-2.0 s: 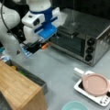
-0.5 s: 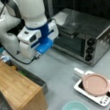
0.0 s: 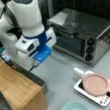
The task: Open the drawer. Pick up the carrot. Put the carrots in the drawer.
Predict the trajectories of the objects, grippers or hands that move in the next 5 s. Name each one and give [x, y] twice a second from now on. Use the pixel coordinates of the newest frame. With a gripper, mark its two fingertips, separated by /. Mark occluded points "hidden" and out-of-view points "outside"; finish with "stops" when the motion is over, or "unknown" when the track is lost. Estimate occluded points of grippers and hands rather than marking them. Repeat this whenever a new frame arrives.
gray drawer: [25, 80] [25, 80] [25, 80] [25, 80] [25, 80] [25, 80] [25, 80] [27, 78] [29, 76] [30, 75] [33, 73]
yellow bell pepper: [12, 70] [12, 70] [12, 70] hidden hidden hidden hidden hidden hidden [16, 66] [20, 64]
green toy cucumber: [22, 75] [22, 75] [22, 75] [22, 75] [22, 75] hidden hidden hidden hidden [28, 72] [32, 69]
gripper: [37, 66]/[48, 55] [34, 62]/[45, 52] [28, 62]/[39, 52] [25, 66]/[35, 56] [23, 69]/[34, 58] [24, 72]/[35, 62] [26, 74]/[37, 63] [30, 72]/[39, 62] [35, 69]/[44, 59] [36, 67]/[46, 58] [40, 64]/[50, 55]

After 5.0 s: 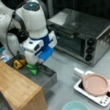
gripper: [40, 64]/[50, 55] [42, 63]/[51, 54] [41, 62]/[51, 54] [39, 60]/[49, 51] [43, 61]/[53, 52] [52, 66]/[62, 56] [57, 74]/[68, 63] [61, 84]/[72, 72] [64, 96]/[75, 83] [64, 102]/[75, 89] [64, 108]/[75, 95]

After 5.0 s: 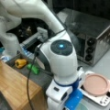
gripper: [64, 108]/[75, 95] outside/[74, 97] outside/[77, 102] outside/[78, 104] outside/[79, 106] outside/[80, 107] outside/[80, 108] outside/[80, 108] outside/[80, 108] stops

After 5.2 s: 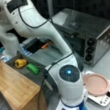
gripper: outside outside outside outside outside outside/[78, 107] [75, 106]/[79, 100] [76, 99]/[80, 93] [74, 93]/[78, 87] [70, 89]/[74, 83] [70, 89]/[74, 83]

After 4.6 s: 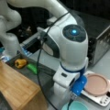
orange toy carrot: hidden hidden hidden hidden hidden hidden hidden [70, 83] [68, 82] [63, 85] [59, 84]
gripper: [70, 89]/[74, 83] [70, 89]/[74, 83] [70, 89]/[74, 83] [70, 89]/[74, 83] [70, 89]/[74, 83] [70, 89]/[74, 83] [71, 89]/[74, 82] [74, 87]/[71, 81] [72, 86]/[68, 80] [67, 88]/[63, 82] [63, 86]/[58, 82]

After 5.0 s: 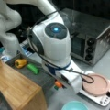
orange toy carrot: [59, 84] [56, 82] [52, 80] [51, 80] [49, 78] [47, 77] [44, 76] [42, 75] [40, 75] [38, 75] [38, 75]
green toy cucumber: [33, 69] [33, 69] [33, 68] [32, 68] [33, 69] [32, 69] [32, 69] [32, 70] [31, 70] stops
gripper: [63, 86]/[58, 82] [60, 84]/[55, 80] [57, 83]/[51, 78] [56, 82]/[50, 79] [54, 80]/[48, 77] [55, 81]/[49, 77] [51, 79]/[45, 76] [46, 76]/[41, 73] [44, 76]/[39, 73] [43, 76]/[38, 73] [42, 76]/[37, 73]

